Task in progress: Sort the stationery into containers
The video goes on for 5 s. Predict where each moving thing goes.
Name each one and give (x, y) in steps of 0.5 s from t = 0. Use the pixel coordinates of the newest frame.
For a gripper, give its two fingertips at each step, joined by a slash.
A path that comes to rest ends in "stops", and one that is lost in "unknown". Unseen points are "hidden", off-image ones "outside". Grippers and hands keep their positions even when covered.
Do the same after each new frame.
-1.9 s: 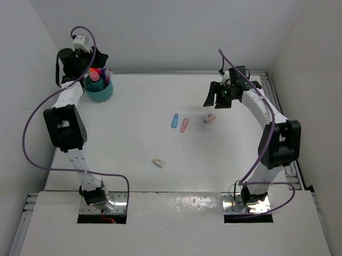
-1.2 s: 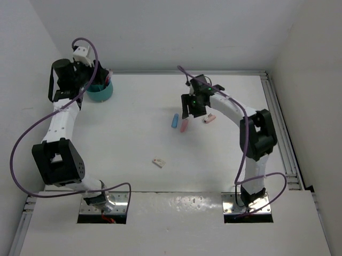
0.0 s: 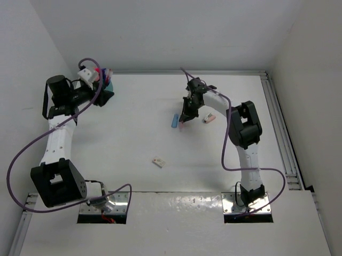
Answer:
pink translucent cutter: (181, 124) (162, 109) (162, 106) (161, 105) (160, 106) (156, 106) (144, 102) hidden (86, 79) (89, 83) (95, 85)
robot's left gripper: (105, 85)/(114, 93) (152, 118)/(152, 126) (159, 112)/(160, 121) (160, 107)/(162, 116) (162, 108)/(163, 116) (164, 111)/(164, 113) (148, 101)/(150, 103) (81, 77)/(84, 78) (80, 70)/(83, 70) (82, 76)/(85, 75) (90, 78)/(92, 77)
robot's right gripper: (181, 121)/(182, 121) (161, 107)/(161, 107) (159, 104)/(160, 105) (160, 105)/(160, 105) (158, 106)/(159, 107) (157, 106)/(158, 109) (181, 94)/(188, 105) (199, 101)/(209, 108) (200, 106)/(211, 112) (204, 107)/(215, 114) (206, 106)/(217, 114)

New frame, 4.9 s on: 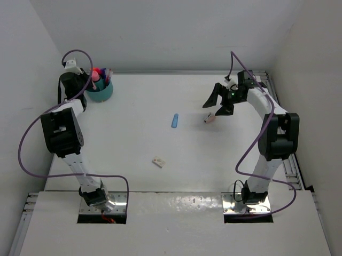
pink translucent cutter: (93, 85) (99, 85) (101, 83) (101, 85) (102, 85) (102, 85) (102, 85) (102, 85) hidden hidden hidden
blue translucent cutter: (175, 121) (175, 121) (175, 121) (175, 121) (175, 121) (175, 121) (175, 121) (169, 115) (152, 102) (145, 97) (140, 96)
robot's left gripper: (87, 77)/(90, 76) (95, 78)/(97, 78) (95, 75)/(97, 74) (93, 75)/(103, 74) (88, 50)/(100, 51) (73, 54)/(87, 55) (68, 65)/(82, 66) (69, 70)/(82, 70) (113, 86)/(119, 87) (133, 87)/(137, 87) (141, 94)/(142, 94)
robot's right gripper: (205, 107)/(215, 114) (209, 107)/(219, 114) (209, 108)/(219, 115) (207, 109)/(218, 115) (186, 112)/(199, 114) (176, 120)/(190, 121) (172, 120)/(184, 121) (177, 123)/(179, 122) (160, 104)/(163, 103) (142, 104)/(144, 102) (144, 102)/(146, 99)

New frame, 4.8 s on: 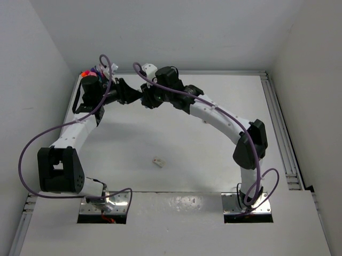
blue translucent cutter: (144, 98) (128, 90) (95, 80) (95, 81) (96, 78) (96, 78) (96, 80) (98, 84) (100, 86) stops
robot's left gripper: (140, 93)/(143, 94) (122, 78)/(124, 78) (91, 75)/(93, 75) (89, 72)/(91, 72) (91, 72)/(93, 72) (91, 73)/(94, 73) (92, 74)/(94, 74) (92, 76)/(94, 76) (89, 75)/(98, 75) (87, 56)/(98, 57) (108, 77)/(115, 81)
robot's right gripper: (143, 101)/(146, 99) (145, 104)/(156, 96) (185, 100)/(197, 97) (194, 102)/(206, 100) (202, 105)/(214, 104) (207, 108)/(219, 107) (207, 108)/(219, 107) (207, 108)/(219, 107) (207, 109)/(219, 109) (211, 121)/(224, 120) (209, 121)/(218, 118)

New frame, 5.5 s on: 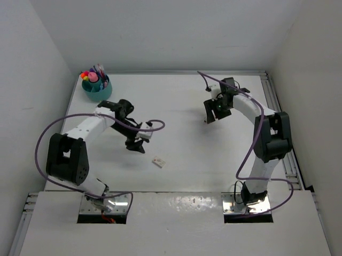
small white eraser: (159, 162) (159, 162) (159, 162) (157, 151) (152, 134) (106, 87) (81, 77) (80, 75) (84, 79) (87, 84) (88, 89)
robot's left gripper: (148, 141)/(145, 151) (162, 157)/(157, 165) (164, 154)/(159, 162) (160, 160)/(155, 167) (151, 131)/(152, 135) (93, 82)/(97, 83) (80, 85)/(84, 84) (78, 79)/(82, 77) (85, 82)/(88, 80) (82, 81)/(88, 76) (79, 78)/(87, 74)
robot's right gripper: (209, 122)/(218, 119) (216, 122)/(225, 120) (217, 123)/(227, 121) (217, 123)/(227, 121) (217, 120)/(226, 119) (216, 119)/(225, 118) stops

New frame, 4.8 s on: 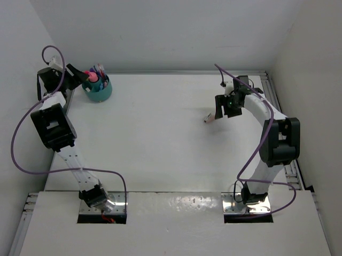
pink mini stapler: (209, 118) (209, 118) (209, 118) (209, 118) (209, 118) (209, 118) (210, 118) (210, 121) (202, 120) (194, 119) (186, 117)
robot's left gripper: (80, 80)/(87, 75) (86, 65)/(97, 67) (102, 80)/(112, 85) (103, 82)/(113, 87) (103, 83)/(113, 88) (103, 85)/(113, 90) (103, 87)/(113, 91) (103, 89)/(112, 93) (102, 89)/(112, 94) (112, 94)/(119, 100) (130, 102)/(135, 109)
robot's right gripper: (216, 118)/(227, 116) (219, 118)/(231, 119) (211, 113)/(217, 111) (210, 111)/(213, 111) (207, 113)/(210, 113) (208, 113)/(211, 113) (207, 114)/(208, 114) (205, 119)/(206, 119) (208, 122)/(208, 122) (195, 128)/(195, 128) (182, 122)/(182, 122)

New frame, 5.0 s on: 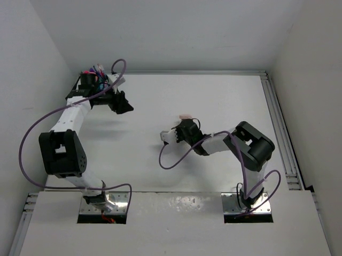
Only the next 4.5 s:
pink mini stapler: (185, 117) (179, 120) (178, 121) (177, 121) (177, 121) (177, 121) (177, 121) (171, 114) (157, 101) (122, 74)
robot's left gripper: (128, 102)/(133, 108) (154, 106)/(159, 112) (170, 109)/(175, 114) (171, 113)/(177, 118) (174, 116)/(179, 122) (176, 116)/(180, 121) (176, 118)/(179, 121) (175, 118)/(177, 120) (162, 103)/(165, 104) (102, 67)/(106, 66)
robot's right gripper: (183, 122)/(183, 122) (176, 126)/(176, 126) (175, 125)/(175, 125) (175, 126)/(175, 126) (175, 126)/(175, 126) (175, 126)/(175, 126) (175, 126)/(175, 126) (175, 126)/(175, 126) (175, 123)/(174, 117) (191, 116)/(194, 108)

